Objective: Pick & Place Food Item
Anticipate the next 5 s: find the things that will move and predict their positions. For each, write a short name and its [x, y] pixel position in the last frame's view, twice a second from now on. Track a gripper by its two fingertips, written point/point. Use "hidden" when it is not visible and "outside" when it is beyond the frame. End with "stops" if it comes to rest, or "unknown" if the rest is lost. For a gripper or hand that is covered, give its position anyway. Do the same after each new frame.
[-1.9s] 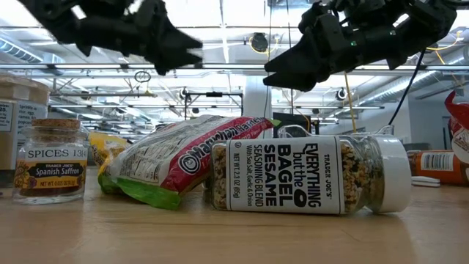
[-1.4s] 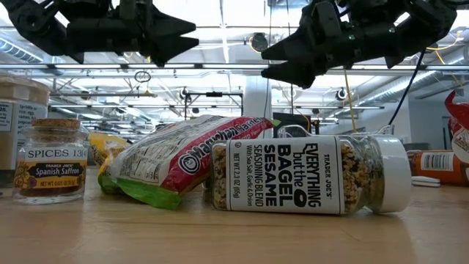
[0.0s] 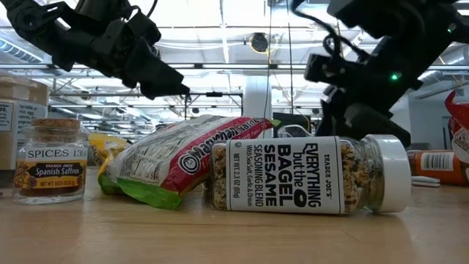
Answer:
small spoon with red handle: hidden hidden hidden hidden [331, 82] [330, 87] [330, 92] hidden hidden hidden hidden
robot's left gripper: [190, 91]/[183, 79] [204, 100]/[197, 88] [206, 95]/[200, 82] [207, 94]/[200, 81] [210, 85]/[206, 73] [218, 75]/[220, 64] [224, 64]/[228, 55] stops
robot's right gripper: [321, 167]/[317, 148] [335, 169]/[334, 153] [333, 164]/[333, 158] [329, 155]/[329, 155] [310, 82]/[310, 82] [314, 73]/[314, 73] [312, 97]/[312, 97] [299, 133]/[299, 133] [300, 143]/[300, 143] [313, 150]/[313, 150] [312, 150]/[312, 150]

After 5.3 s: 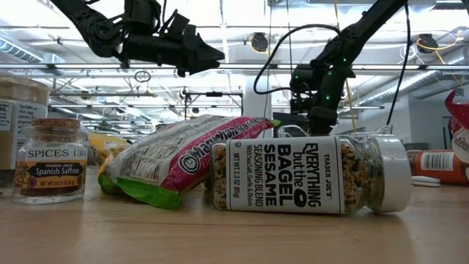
robot's left gripper: [221, 64]/[226, 56] [221, 64]/[226, 56] [222, 63]/[227, 55] [222, 63]/[227, 55] [222, 63]/[227, 55] [222, 68]/[226, 60] [225, 85]/[225, 77] [218, 92]/[208, 81] [176, 88]/[161, 77] [131, 17]/outside [88, 31]/[68, 9]
robot's right gripper: [313, 150]/[313, 150] [314, 151]/[314, 151] [317, 161]/[317, 161] [318, 161]/[317, 161] [316, 144]/[316, 144] [312, 106]/[314, 109] [290, 84]/[288, 90] [289, 68]/[287, 75] [262, 80]/[260, 88] [251, 101]/[249, 107] [250, 75]/[248, 83]

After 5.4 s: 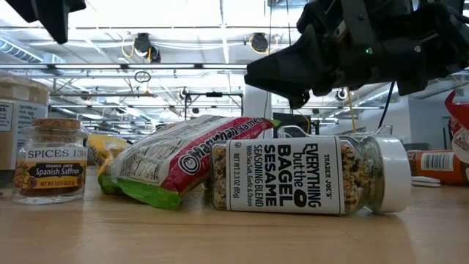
robot's left gripper: [62, 45]/[31, 24] [61, 46]/[31, 24] [52, 52]/[19, 31] [58, 58]/[13, 30] [47, 83]/outside [37, 95]/outside [41, 98]/outside [49, 100]/outside [57, 75]/[20, 40] [55, 78]/[14, 46] [52, 90]/[7, 68]
robot's right gripper: [248, 71]/[246, 79] [250, 82]/[248, 90] [250, 83]/[249, 91] [252, 89]/[250, 97] stops

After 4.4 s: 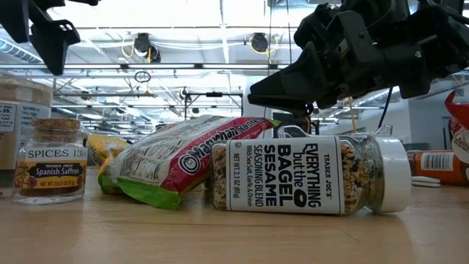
tan spice container with white label: [20, 131] [20, 131] [20, 131] [20, 131] [20, 131] [20, 131] [20, 131] [23, 132] [72, 93] [121, 54] [147, 53]
robot's left gripper: [57, 76]/[19, 43] [52, 87]/[7, 63] [49, 95]/[3, 74] [49, 97]/[2, 80] [50, 107]/outside [53, 108]/[6, 100] [45, 117]/outside [36, 119]/outside [77, 66]/[49, 51] [136, 28]/[127, 17] [149, 62]/[150, 58]
robot's right gripper: [252, 90]/[250, 98] [252, 92]/[251, 99] [253, 95]/[251, 102] [253, 95]/[251, 102] [253, 95]/[251, 102] [254, 100]/[253, 107] stops

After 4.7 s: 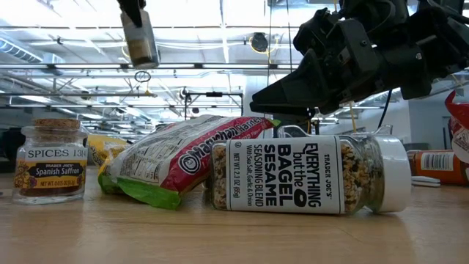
tan spice container with white label: [141, 39] [152, 63] [163, 87] [172, 100] [166, 101] [168, 101] hidden hidden hidden hidden hidden
robot's left gripper: [141, 36]/[138, 30] [155, 80]/[156, 78] [163, 95]/[170, 92] [174, 96]/[187, 92] [156, 95]/[171, 95] [160, 94]/[176, 94] [160, 107]/[177, 107] [156, 123]/[173, 124] [155, 136]/[172, 136] [160, 137]/[177, 137] [161, 138]/[179, 136]
robot's right gripper: [254, 99]/[252, 106] [261, 114]/[258, 120] [270, 134]/[268, 139] [251, 126]/[253, 129] [251, 123]/[253, 128] [263, 128]/[262, 134] [280, 139]/[276, 145] [280, 139]/[275, 145] [277, 140]/[273, 145] stops

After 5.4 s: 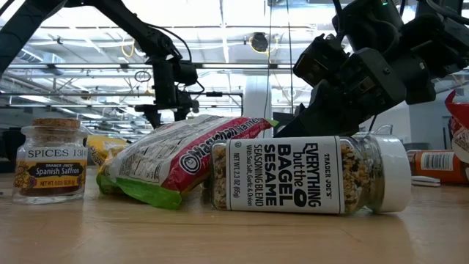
robot's left gripper: [161, 137]/[178, 136] [158, 137]/[181, 136] [161, 106]/[182, 103] [176, 51]/[193, 41] [186, 50]/[185, 18] [190, 77]/[186, 49] [199, 84]/[197, 58] [149, 141]/[156, 124] [135, 157]/[145, 136] [131, 164]/[138, 147] [134, 156]/[135, 149]
robot's right gripper: [275, 140]/[271, 145] [275, 140]/[271, 145] [275, 141]/[271, 145] [263, 138]/[262, 142] [251, 110]/[250, 117] [239, 93]/[240, 99] [249, 77]/[248, 83] [259, 98]/[257, 101] [261, 106]/[260, 109] stops

